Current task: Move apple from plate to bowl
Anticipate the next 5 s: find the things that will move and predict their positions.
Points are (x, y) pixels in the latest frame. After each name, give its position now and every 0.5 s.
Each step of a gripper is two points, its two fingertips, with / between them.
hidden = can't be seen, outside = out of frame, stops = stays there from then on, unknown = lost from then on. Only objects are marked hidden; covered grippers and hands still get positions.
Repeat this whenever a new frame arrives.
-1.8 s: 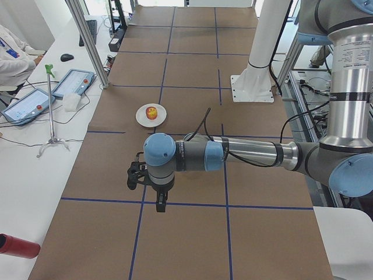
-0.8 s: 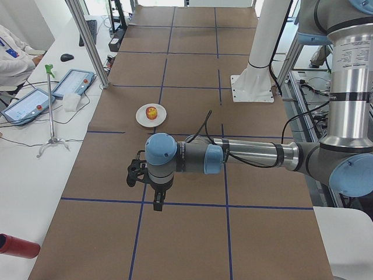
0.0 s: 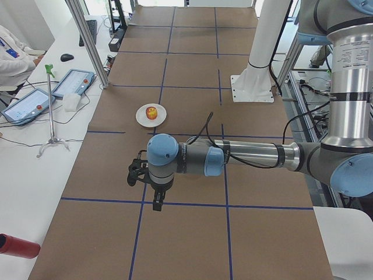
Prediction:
robot's left gripper: (159, 205)/(164, 183) (159, 202)/(164, 181) (152, 162)/(155, 145) (158, 122)/(159, 109) (167, 117)/(167, 105) (162, 115)/(162, 105) (155, 115)/(156, 105) (153, 117)/(153, 107) (150, 118)/(151, 108) stops

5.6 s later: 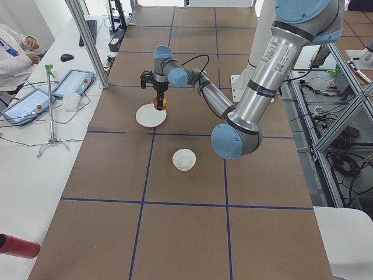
red-yellow apple: (160, 103) (170, 122) (175, 135) (179, 147) (180, 155) (180, 158) (181, 159) (181, 160) hidden hidden hidden
robot's left gripper: (159, 109)/(159, 101) (169, 127)/(170, 118) (179, 152)/(181, 141) (181, 159)/(182, 149) (178, 162)/(179, 151) (178, 164)/(179, 154) (181, 161)/(182, 147) (167, 166)/(170, 150) (147, 204)/(152, 184) (143, 207)/(147, 186) (152, 202)/(155, 180)

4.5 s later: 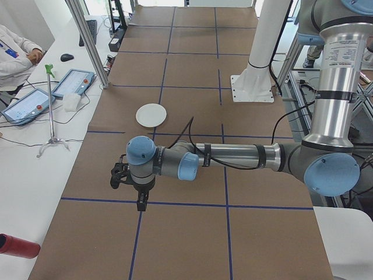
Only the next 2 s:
robot's left gripper: (144, 207)/(148, 185) (152, 201)/(155, 180) (159, 197)/(162, 176) stops

